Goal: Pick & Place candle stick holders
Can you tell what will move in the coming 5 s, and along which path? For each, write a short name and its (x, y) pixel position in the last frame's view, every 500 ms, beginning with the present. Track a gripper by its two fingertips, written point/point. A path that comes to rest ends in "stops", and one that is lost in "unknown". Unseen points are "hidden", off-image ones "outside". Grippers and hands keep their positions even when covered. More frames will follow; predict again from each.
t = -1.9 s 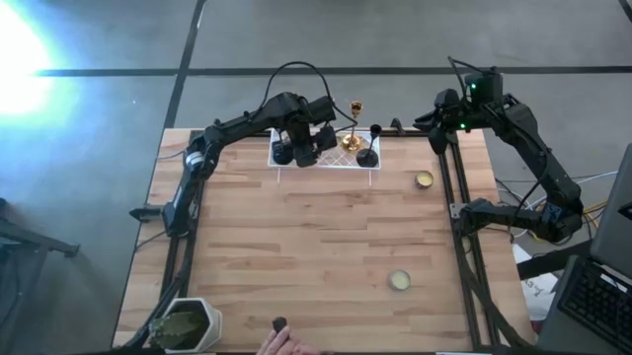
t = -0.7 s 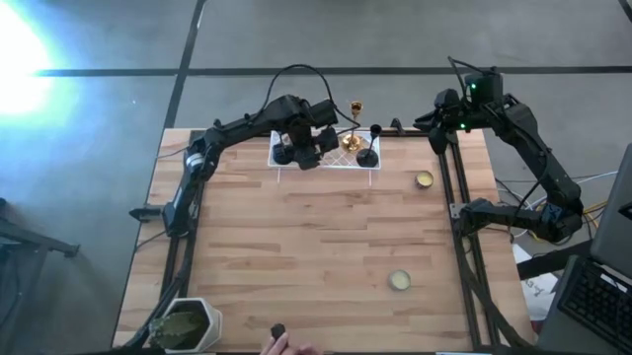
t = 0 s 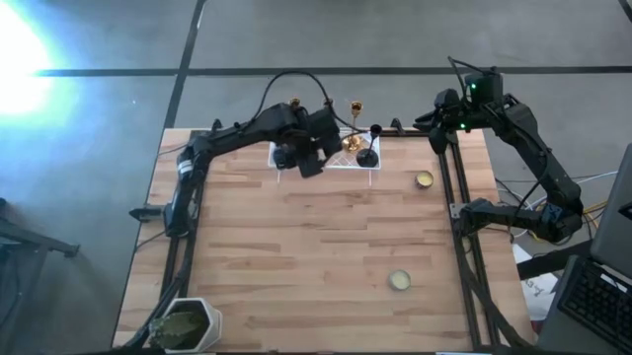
robot's left gripper: (324, 154)/(303, 162) (334, 156)/(328, 175) (315, 177)/(315, 177) (290, 203)/(289, 205) (265, 196)/(265, 198) (260, 208)/(260, 210) stops
robot's right gripper: (413, 125)/(415, 121) (413, 125)/(414, 122) (413, 125)/(415, 121) (413, 125)/(414, 122) (419, 143)/(420, 141) (429, 171)/(430, 169) (425, 182)/(428, 179) (419, 192)/(425, 185) (431, 163)/(438, 155) (436, 151)/(442, 144) (430, 148)/(448, 133)

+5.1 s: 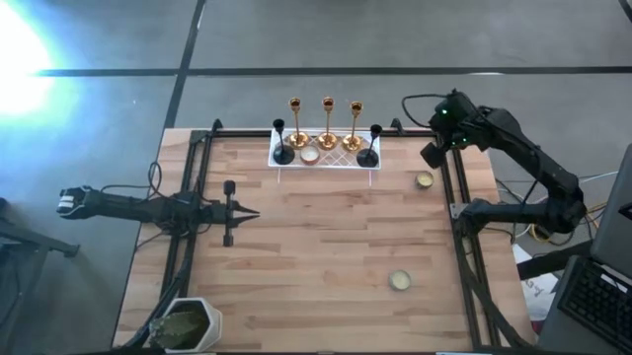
robot's right gripper: (429, 149)/(446, 134) (429, 166)/(441, 148) (424, 178)/(434, 160) (421, 179)/(436, 166) (418, 176)/(436, 170) (415, 181)/(434, 177) (416, 180)/(435, 176) (412, 186)/(431, 182) (412, 178)/(431, 174) (413, 183)/(431, 179) (416, 182)/(431, 179)

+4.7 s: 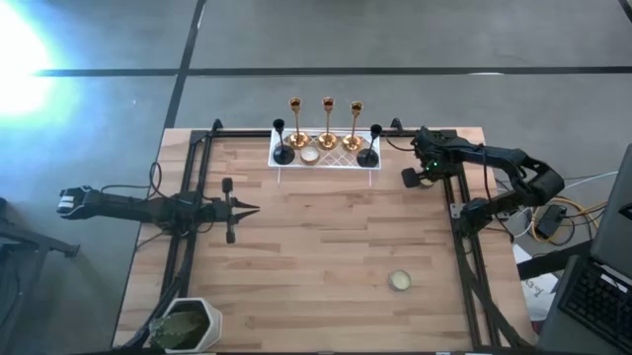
dark tin with yellow candle: (426, 179) (430, 176) (433, 172) (408, 164) (383, 156) (362, 154) (353, 160) (351, 160) hidden hidden hidden
robot's right gripper: (413, 183)/(432, 178) (416, 182)/(431, 179) (420, 174)/(436, 171) (409, 158)/(419, 148) (388, 163)/(389, 140) (358, 162)/(355, 140) (358, 171)/(345, 157) (359, 169)/(343, 158) (353, 167)/(336, 156) stops

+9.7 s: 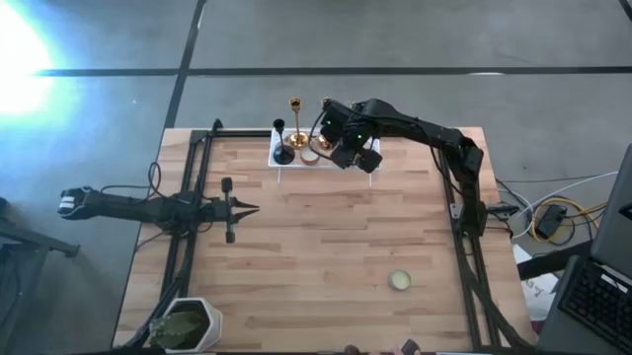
robot's right gripper: (352, 164)/(334, 148) (352, 165)/(334, 149) (341, 162)/(327, 150) (325, 150)/(325, 150) (328, 148)/(328, 148) (334, 144)/(334, 144) (338, 147)/(337, 147) (333, 147)/(333, 147) (324, 152)/(324, 152) (320, 156)/(320, 156) (317, 156)/(317, 156)

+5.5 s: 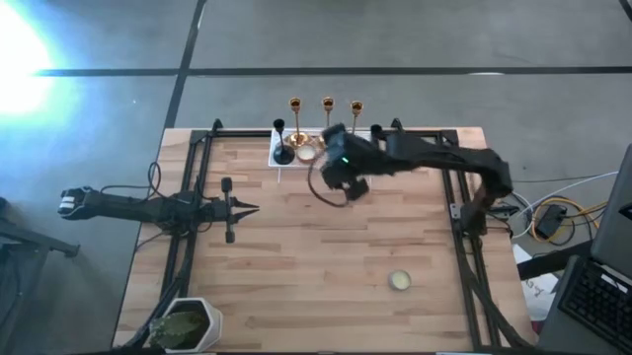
robot's right gripper: (326, 162)/(326, 162) (371, 216)/(371, 216) (389, 247)/(389, 245) (391, 272)/(395, 248) (403, 283)/(409, 258) (397, 286)/(405, 261) (400, 292)/(408, 268) (399, 292)/(406, 269) (395, 288)/(403, 266) stops

